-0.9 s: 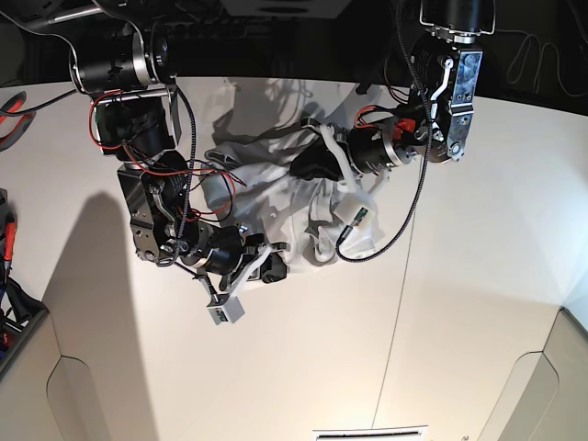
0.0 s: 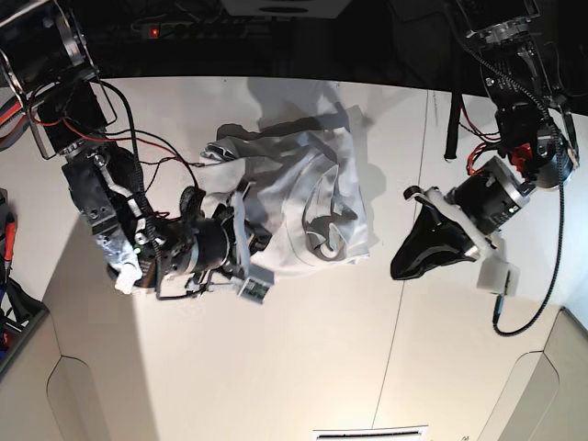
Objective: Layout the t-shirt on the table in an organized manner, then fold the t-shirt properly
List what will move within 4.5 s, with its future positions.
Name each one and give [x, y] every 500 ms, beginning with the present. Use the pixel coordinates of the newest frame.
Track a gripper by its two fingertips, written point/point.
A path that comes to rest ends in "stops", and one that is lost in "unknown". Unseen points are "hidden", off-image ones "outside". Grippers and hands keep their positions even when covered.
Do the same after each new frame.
white t-shirt: [288, 202] [291, 204] [191, 254] [123, 283] [103, 282] [90, 278] stops
robot's left gripper: [400, 267]/[399, 267] [411, 248]/[410, 248] [410, 246]/[409, 246] [405, 249]/[404, 248] [394, 248]/[394, 247] [395, 248]/[394, 247] [393, 247]/[393, 247] [476, 162]/[475, 162] [484, 5]/[484, 5] outside
robot's right gripper: [268, 240]/[268, 240] [280, 200]/[280, 200] [204, 252]/[204, 252] [123, 256]/[122, 256] [97, 252]/[96, 252] [75, 309]/[75, 308] [41, 341]/[41, 340] [89, 180]/[89, 180] [146, 3]/[146, 3] outside

